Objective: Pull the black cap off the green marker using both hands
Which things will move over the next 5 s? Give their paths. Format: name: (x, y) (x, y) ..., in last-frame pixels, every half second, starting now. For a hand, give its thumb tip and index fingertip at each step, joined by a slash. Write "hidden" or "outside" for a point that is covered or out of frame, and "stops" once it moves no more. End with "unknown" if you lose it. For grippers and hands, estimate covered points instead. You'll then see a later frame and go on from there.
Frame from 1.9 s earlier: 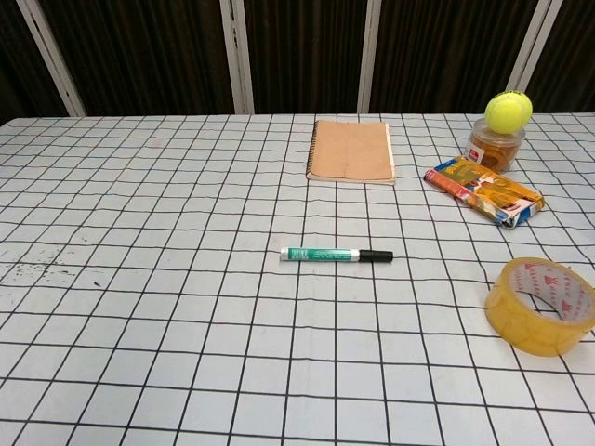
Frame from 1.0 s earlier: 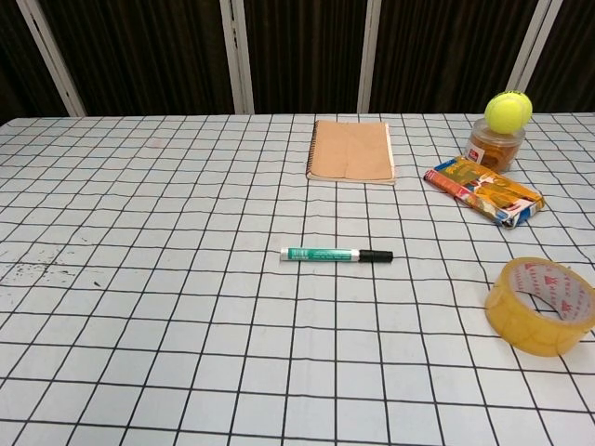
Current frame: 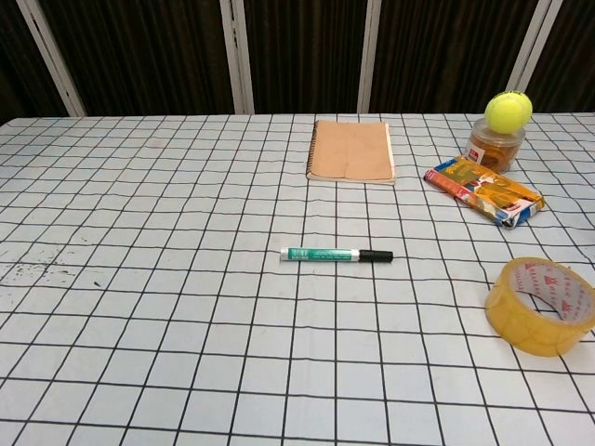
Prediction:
left robot hand: outside (65, 107)/(91, 52) (202, 125)/(225, 88) (252, 155)/(275, 118) (310, 204)/(328, 173) (315, 239)/(329, 215) (316, 253)/(327, 234) (316, 261)/(326, 243) (317, 269)/(327, 253) (311, 268)/(320, 251) (308, 263)/(317, 248)

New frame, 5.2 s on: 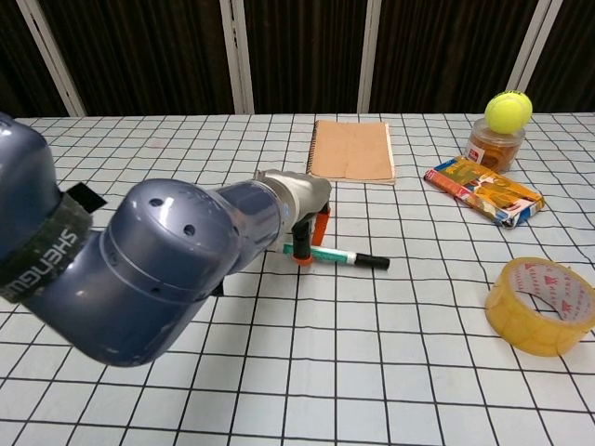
green and white marker: (320, 254) (324, 230) (340, 181) (355, 154) (368, 148) (370, 147) (365, 145) (363, 144) (362, 146) (366, 147) (371, 143)
black marker cap: (372, 262) (377, 233) (400, 185) (417, 157) (431, 150) (434, 148) (429, 147) (428, 146) (427, 149) (429, 153) (435, 150)
left robot hand: (307, 261)/(315, 246) (312, 239)/(319, 223) (329, 191)/(335, 174) (344, 164)/(348, 146) (357, 159)/(360, 141) (359, 157)/(363, 140) (355, 156)/(358, 138) (354, 155)/(358, 136) (353, 157)/(357, 139) (356, 156)/(359, 139) (361, 152)/(364, 135)
right robot hand: outside outside (593, 184)/(576, 122) (483, 181)/(463, 130) (420, 167)/(409, 128) (417, 161)/(411, 129) (434, 167)/(432, 138) (437, 166)/(441, 142) (435, 164)/(438, 142) (433, 162)/(432, 139) (429, 162)/(430, 141)

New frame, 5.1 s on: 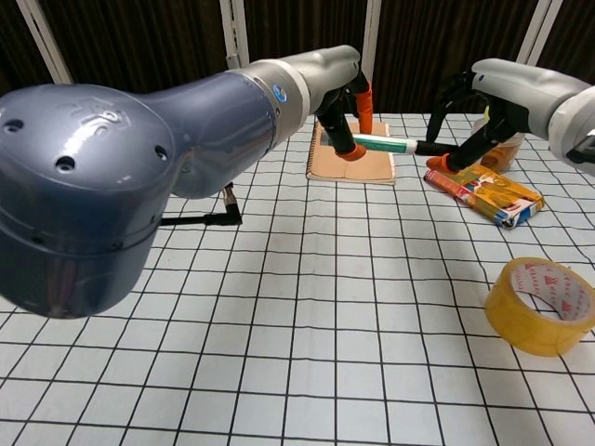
green and white marker: (372, 142) (368, 145) (368, 146) (361, 148) (363, 145) (362, 141) (361, 137) (362, 137) (362, 138) (362, 139) (359, 142)
black marker cap: (437, 150) (432, 152) (431, 154) (423, 159) (425, 156) (424, 151) (424, 145) (425, 146) (424, 149) (425, 149) (438, 150)
left robot hand: (363, 151)/(365, 135) (359, 154)/(362, 137) (358, 155)/(361, 138) (352, 156)/(356, 140) (354, 154)/(358, 137) (353, 149)/(356, 133) (351, 146)/(355, 129) (352, 145)/(355, 129) (352, 146)/(355, 129) (352, 147)/(356, 131) (348, 151)/(351, 134)
right robot hand: (429, 163)/(430, 142) (430, 160)/(434, 142) (435, 162)/(439, 145) (436, 162)/(443, 145) (434, 169)/(432, 144) (433, 167)/(434, 144) (431, 163)/(437, 142) (430, 161)/(436, 142) (429, 162)/(432, 144) (427, 160)/(431, 143) (439, 161)/(446, 145)

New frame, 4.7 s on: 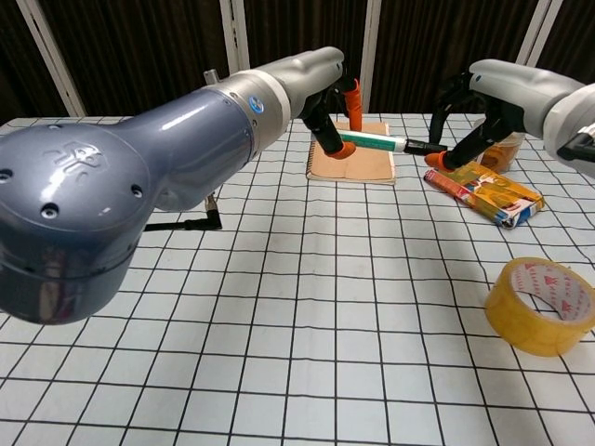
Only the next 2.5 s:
green and white marker: (363, 139) (357, 145) (325, 160) (289, 185) (291, 216) (292, 234)
black marker cap: (426, 149) (446, 151) (467, 171) (473, 195) (444, 208) (427, 216)
left robot hand: (352, 148)/(356, 131) (345, 153)/(348, 136) (313, 168)/(317, 152) (269, 187)/(275, 168) (217, 176)/(233, 128) (185, 169)/(207, 105)
right robot hand: (427, 159)/(433, 143) (447, 162)/(455, 147) (467, 181)/(475, 167) (480, 204)/(487, 184) (501, 201)/(510, 139) (514, 199)/(524, 111)

